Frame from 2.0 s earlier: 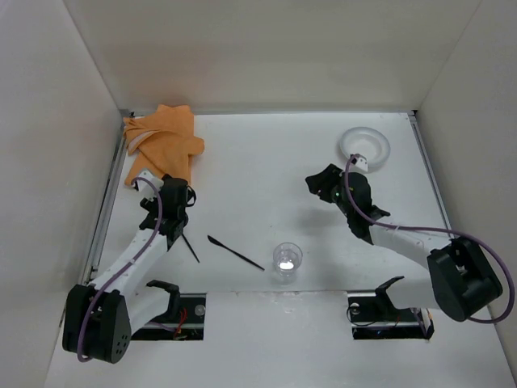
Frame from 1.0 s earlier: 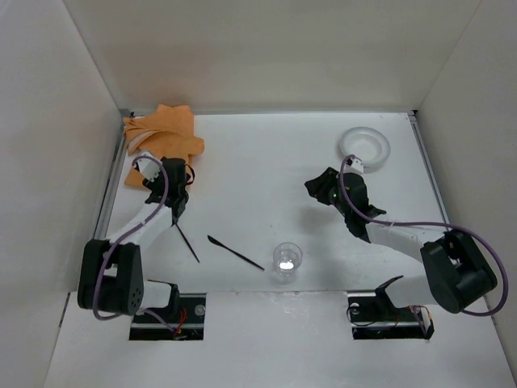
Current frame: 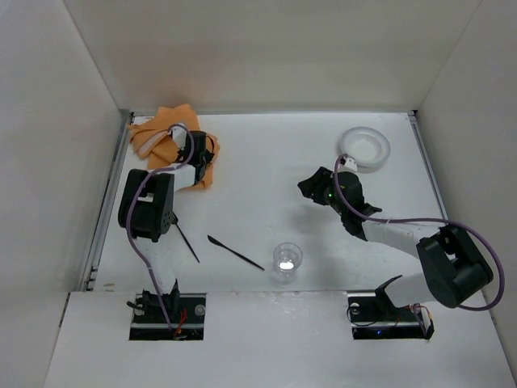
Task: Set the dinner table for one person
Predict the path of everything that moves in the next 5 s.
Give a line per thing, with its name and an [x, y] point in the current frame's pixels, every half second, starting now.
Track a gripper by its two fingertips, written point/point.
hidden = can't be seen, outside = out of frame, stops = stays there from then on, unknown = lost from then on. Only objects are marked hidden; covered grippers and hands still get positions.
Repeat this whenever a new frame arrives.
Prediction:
orange cloth placemat: [173, 148] [247, 162] [247, 162] [247, 162] [247, 162] [247, 162] [260, 155] [261, 145] [248, 109] [257, 144] [263, 172]
robot's left gripper: [204, 155]/[208, 153] [271, 169]/[278, 167] [232, 183]/[243, 176] [207, 205]/[219, 194] [212, 198]/[221, 187] [217, 194]/[220, 191] [197, 171]/[199, 169] [183, 119]/[185, 117] [172, 83]/[174, 80] [201, 205]/[202, 203] [197, 207]/[199, 204]
robot's right gripper: [299, 183]/[309, 187] [302, 181]/[316, 186] [291, 176]/[304, 183] [283, 167]/[294, 176] [279, 162]/[289, 172] [280, 164]/[282, 167] [305, 142]/[305, 142] [317, 109]/[317, 109] [315, 75]/[315, 75] [310, 191]/[310, 191] [318, 209]/[324, 212]

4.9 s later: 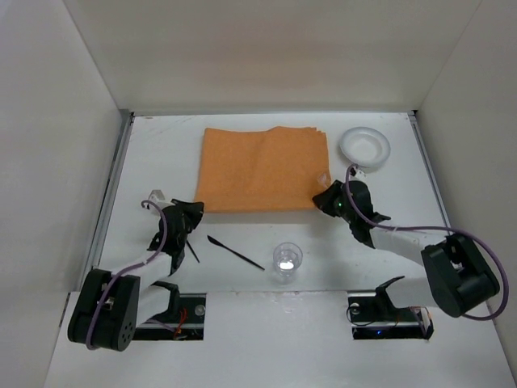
white plate: [364, 147] [364, 147] [364, 147] [364, 147] [364, 147] [364, 147] [364, 147] [364, 150] [319, 136] [267, 162] [254, 178]
robot's left gripper: [199, 204]/[200, 202] [195, 213]/[199, 208] [200, 212]/[208, 206] [201, 218]/[210, 212] [203, 219]/[213, 212] [206, 197]/[218, 191] [198, 199]/[210, 193] [197, 200]/[209, 194] [195, 200]/[207, 193] stops
robot's right gripper: [314, 198]/[316, 199] [335, 198]/[344, 204] [315, 205]/[319, 206] [316, 215]/[319, 217] [321, 199]/[331, 205] [364, 166]/[372, 179] [372, 159]/[374, 170] [370, 161]/[370, 162] [346, 147]/[346, 149] [270, 173]/[270, 174] [268, 186]/[269, 188]

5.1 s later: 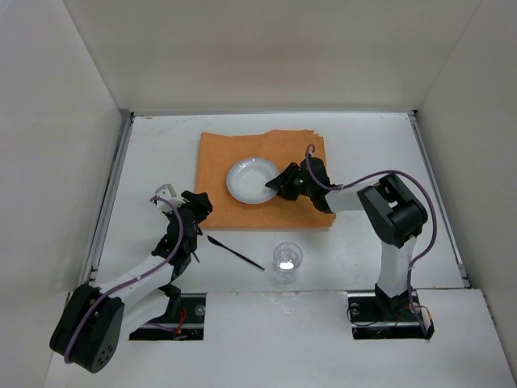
clear plastic cup: [287, 259] [287, 259] [287, 259] [287, 259] [289, 230] [299, 145] [303, 141] stops
robot's right gripper: [266, 185]/[271, 190] [284, 189]/[292, 194] [294, 223]/[300, 222] [298, 251]/[302, 249] [300, 221]/[300, 221] [314, 139]/[314, 139] [317, 142]/[317, 142] [314, 135]/[323, 136] [269, 193]/[269, 193] [249, 256]/[252, 252] [245, 263]/[249, 257]

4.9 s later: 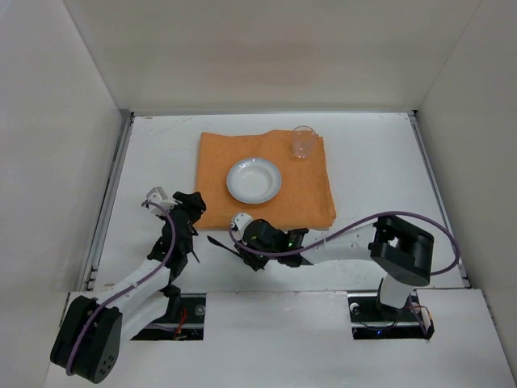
black knife: [235, 252] [234, 253] [257, 185] [285, 188] [301, 190] stops
black fork: [182, 234] [182, 234] [182, 234] [182, 234] [182, 234] [182, 234] [182, 234] [182, 235] [182, 235] [182, 218] [218, 183]
robot's left gripper: [186, 201]/[197, 192] [175, 205]/[185, 195] [173, 206]/[182, 196] [175, 208]/[184, 198] [178, 211]/[187, 201] [181, 207]/[190, 198] [177, 233]/[184, 227] [180, 241]/[188, 236] [181, 239]/[184, 236] [181, 219]/[184, 217] [216, 183]/[220, 183]
robot's right gripper: [245, 261]/[250, 255] [246, 260]/[246, 260] [269, 204]/[269, 204] [302, 195]/[302, 195] [302, 201]/[302, 201] [301, 189]/[313, 192] [307, 196]/[310, 196] [302, 196]/[306, 196] [303, 195]/[310, 196] [307, 193]/[315, 194] [307, 193]/[315, 195]

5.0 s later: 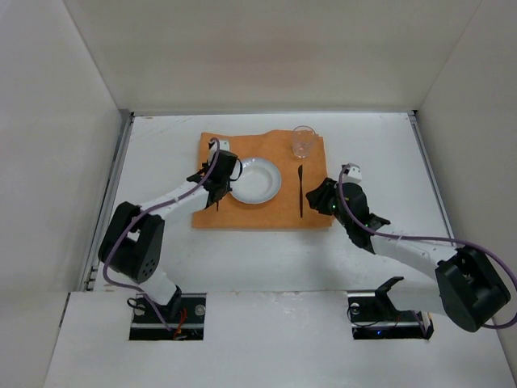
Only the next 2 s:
robot's left gripper: [216, 183]/[220, 183] [215, 187]/[219, 187] [214, 187]/[220, 188] [193, 183]/[207, 180] [166, 218]/[180, 205]
robot's right gripper: [307, 193]/[315, 195] [307, 194]/[314, 196] [307, 194]/[315, 196] [313, 193]/[317, 194] [336, 186]/[345, 191]

